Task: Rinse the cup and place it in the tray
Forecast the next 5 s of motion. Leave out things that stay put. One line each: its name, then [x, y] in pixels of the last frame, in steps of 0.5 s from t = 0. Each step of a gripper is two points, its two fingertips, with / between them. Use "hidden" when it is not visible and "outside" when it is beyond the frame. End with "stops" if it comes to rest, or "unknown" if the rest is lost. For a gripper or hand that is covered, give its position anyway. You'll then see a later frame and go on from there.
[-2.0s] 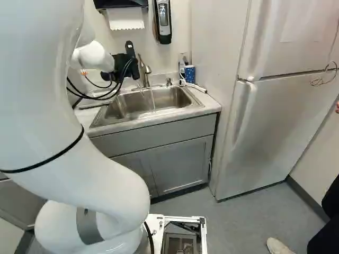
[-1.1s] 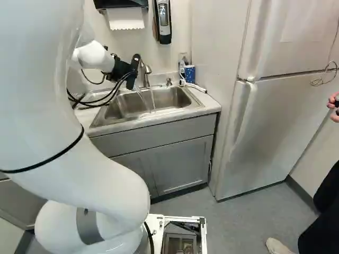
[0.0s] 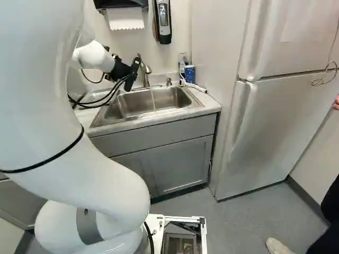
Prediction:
dark blue cup: [121, 70] [120, 71] [119, 72] [118, 73] [117, 74] [117, 74] [117, 75] [118, 75] [118, 75] [114, 75] [110, 74]
black robot gripper: [120, 78]/[129, 64] [122, 79]/[127, 63] [125, 79]/[122, 63] [127, 78]/[119, 63] [127, 76]/[116, 63] [128, 74]/[113, 64] [128, 74]/[111, 66] [129, 72]/[109, 68] [128, 70]/[108, 70] [124, 69]/[103, 70] [119, 69]/[99, 70]

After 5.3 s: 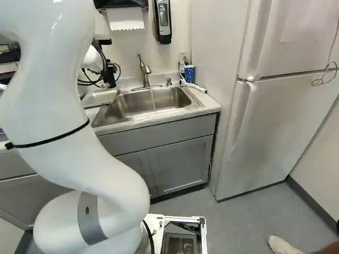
dark blue cup: [108, 74] [101, 76] [98, 79] [97, 84] [98, 88] stops
black robot gripper: [117, 68]/[97, 70] [110, 70]/[91, 71] [107, 74]/[88, 75] [107, 79]/[87, 80] [108, 81]/[87, 83] [109, 82]/[86, 83] [112, 82]/[83, 84] [111, 78]/[81, 80] [110, 73]/[79, 75] [108, 67]/[77, 69] [109, 60]/[77, 62]

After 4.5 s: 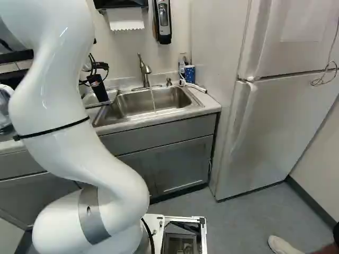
black robot gripper: [108, 67]/[77, 69] [109, 60]/[77, 62] [113, 59]/[82, 61] [121, 59]/[90, 61] [129, 55]/[98, 57] [135, 50]/[103, 52] [139, 49]/[107, 50] [141, 49]/[109, 51] stops

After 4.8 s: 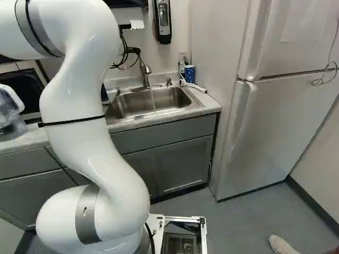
black robot gripper: [140, 51]/[109, 53] [140, 51]/[109, 53] [141, 51]/[109, 52] [141, 50]/[110, 52] [144, 52]/[113, 54] [147, 54]/[115, 55] [150, 57]/[119, 59] [154, 62]/[123, 63] [157, 74]/[127, 76] [158, 85]/[130, 87] [157, 89]/[131, 91]

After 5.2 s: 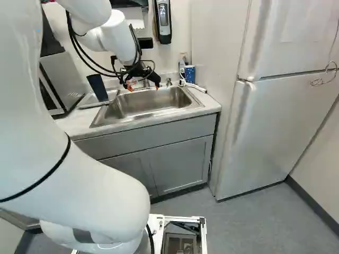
dark blue cup: [98, 88] [105, 86] [113, 83] [122, 81] [130, 78] [136, 75] [137, 74] [137, 74] [137, 74] hidden hidden
metal faucet handle: [141, 61] [148, 61] [154, 60] [161, 59] [166, 58] [170, 58] stops
black robot gripper: [157, 89]/[131, 91] [158, 89]/[131, 91] [158, 88]/[131, 91] [158, 88]/[131, 91] [158, 89]/[131, 91] [157, 89]/[131, 91] [157, 89]/[131, 91] [158, 89]/[131, 91] [158, 91]/[132, 93] [160, 95]/[135, 92] [163, 100]/[139, 93]

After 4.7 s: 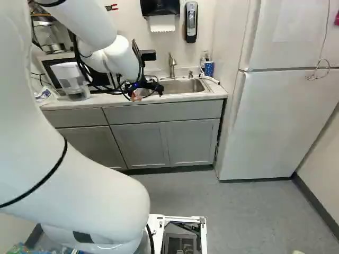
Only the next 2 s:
black robot gripper: [161, 96]/[137, 92] [164, 102]/[140, 94] [166, 108]/[143, 96] [169, 114]/[146, 98] [169, 119]/[147, 102]

